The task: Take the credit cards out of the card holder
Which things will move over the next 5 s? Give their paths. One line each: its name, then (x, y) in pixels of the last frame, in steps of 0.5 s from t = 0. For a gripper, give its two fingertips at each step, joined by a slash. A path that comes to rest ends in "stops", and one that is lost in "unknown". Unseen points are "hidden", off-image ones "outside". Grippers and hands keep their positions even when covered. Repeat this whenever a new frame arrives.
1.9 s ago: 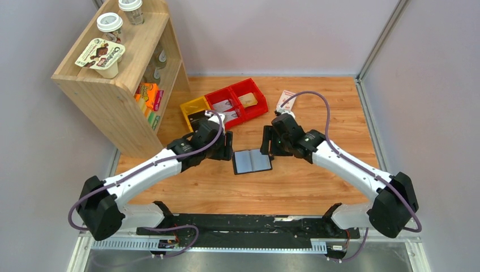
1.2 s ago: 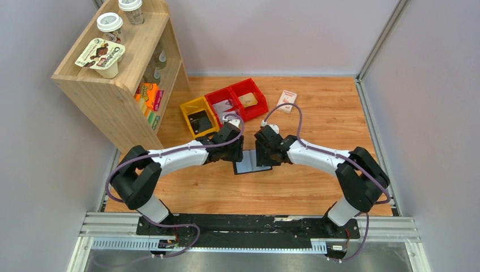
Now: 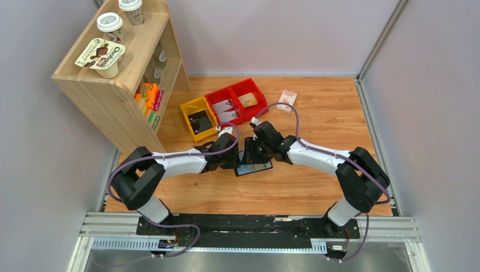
gold credit card: hidden (242, 165) (241, 166) (242, 165) (243, 165) (244, 165) (245, 164) (245, 164) (249, 162) (256, 154) (258, 141)
robot's left gripper: (235, 164)/(241, 163) (231, 167)/(237, 165) (223, 160)/(231, 158) (232, 162)/(236, 161) (233, 164)/(236, 163) (234, 164)/(237, 163) (235, 164)/(237, 163) (236, 163)/(238, 163) (236, 163)/(238, 162) (232, 163)/(239, 160) (212, 141)/(228, 139)
robot's right gripper: (242, 163)/(250, 162) (239, 163)/(246, 162) (241, 161)/(249, 160) (242, 157)/(249, 157) (243, 160)/(249, 160) (245, 160)/(248, 161) (248, 160)/(248, 160) (247, 160)/(249, 160) (250, 158)/(250, 158) (261, 150)/(261, 150) (261, 141)/(261, 141)

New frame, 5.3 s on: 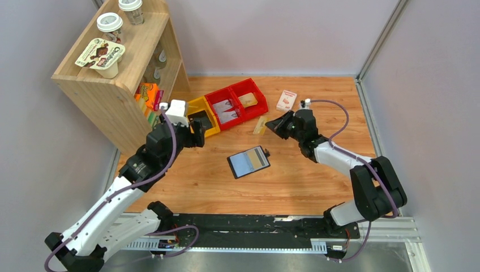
gold credit card: (261, 125) (254, 108) (247, 96) stops
robot's left gripper: (183, 125)/(204, 127) (159, 132)/(182, 132) (157, 131)/(180, 130) (157, 131)/(180, 130) (158, 131)/(181, 131) (166, 131)/(188, 133) (192, 137)/(212, 139) (217, 152)/(233, 152) (229, 159)/(239, 158) (232, 164)/(239, 164) (232, 165)/(239, 165)
robot's right gripper: (266, 124)/(266, 124) (260, 96)/(260, 96) (250, 93)/(250, 93) (249, 97)/(249, 98) (248, 99)/(253, 105) (248, 96)/(262, 103) (248, 140)/(261, 140) (250, 156)/(262, 155) (252, 159)/(264, 157) stops

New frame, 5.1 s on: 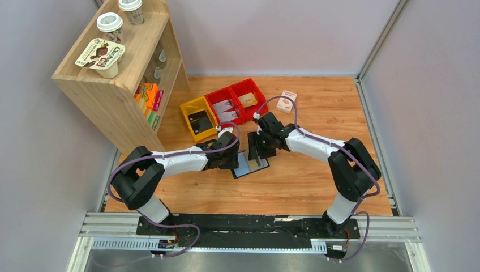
black card holder: (249, 163) (249, 163) (249, 163) (248, 163) (245, 165) (245, 165) (245, 165) (245, 165) (243, 165) (237, 166) (237, 166)
gold credit card: (256, 159) (253, 158) (251, 158) hidden (239, 165) (239, 165) (240, 165) (241, 164) (250, 157) (259, 137) (259, 109)
gold credit card: hidden hidden hidden (256, 160) (253, 162) (253, 162) (253, 162) (253, 162) (250, 162) (245, 162) (245, 162)
robot's left gripper: (232, 165)/(239, 165) (232, 165)/(239, 165) (232, 165)/(239, 165) (230, 166)/(237, 165) (224, 162)/(231, 160) (232, 164)/(235, 163) (232, 166)/(233, 165) (233, 166)/(233, 165) (230, 166)/(233, 165) (200, 138)/(218, 136) (162, 134)/(183, 135)
robot's right gripper: (249, 159)/(260, 158) (247, 158)/(254, 157) (245, 159)/(250, 158) (239, 161)/(246, 160) (244, 160)/(249, 160) (242, 161)/(247, 161) (240, 163)/(245, 163) (243, 161)/(243, 161) (253, 155)/(253, 155) (263, 137)/(263, 137) (263, 103)/(263, 103)

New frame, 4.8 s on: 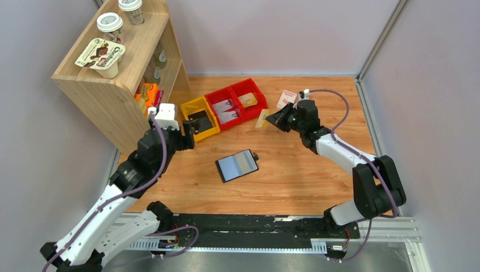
gold credit card: (263, 119) (255, 97) (247, 98) (248, 100) stops
robot's left gripper: (173, 128)/(193, 129) (159, 134)/(180, 136) (157, 134)/(179, 135) (155, 134)/(177, 134) (157, 134)/(178, 135) (174, 133)/(193, 135) (206, 152)/(218, 152) (220, 163)/(228, 162) (222, 170)/(228, 169) stops
robot's right gripper: (267, 118)/(267, 118) (258, 96)/(258, 96) (250, 94)/(250, 94) (249, 97)/(250, 99) (251, 99)/(257, 104) (245, 111)/(256, 113) (241, 148)/(251, 147) (244, 159)/(253, 158) (244, 163)/(253, 162) (243, 164)/(250, 163) (239, 161)/(244, 161)

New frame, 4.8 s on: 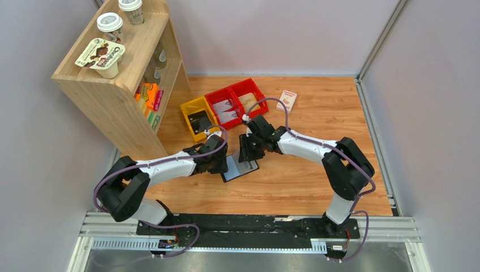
gold credit card: (241, 160) (237, 163) (234, 167) (234, 167) (235, 166) (236, 165) (241, 161) stops
robot's left gripper: (223, 170)/(228, 169) (223, 170)/(228, 169) (216, 170)/(221, 168) (220, 165)/(225, 164) (224, 166)/(226, 166) (226, 166)/(227, 165) (227, 165)/(228, 165) (227, 165)/(228, 165) (234, 159)/(238, 158) (234, 164)/(237, 163) (234, 164)/(236, 163)

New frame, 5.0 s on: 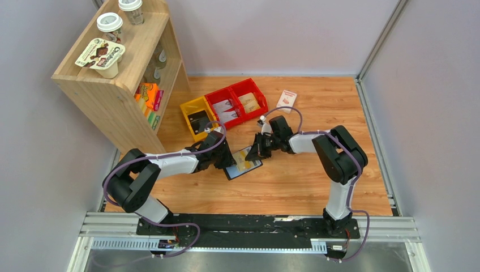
gold credit card: (243, 160) (243, 160) (246, 158) (254, 149) (258, 126) (257, 103) (250, 101) stops
robot's left gripper: (234, 164)/(236, 163) (234, 164)/(237, 163) (234, 164)/(236, 163) (224, 162)/(229, 160) (181, 134)/(201, 133) (150, 136)/(172, 135) (142, 135)/(165, 132) (143, 135)/(165, 132) (147, 134)/(169, 132) (174, 129)/(195, 131) (204, 150)/(219, 150)
robot's right gripper: (246, 159)/(246, 159) (245, 158)/(247, 158) (247, 157)/(247, 157) (257, 146)/(257, 146) (265, 125)/(265, 125) (260, 98)/(260, 98) (256, 97)/(256, 97) (251, 98)/(252, 100) (251, 99)/(259, 108) (245, 116)/(259, 120) (248, 151)/(259, 150)

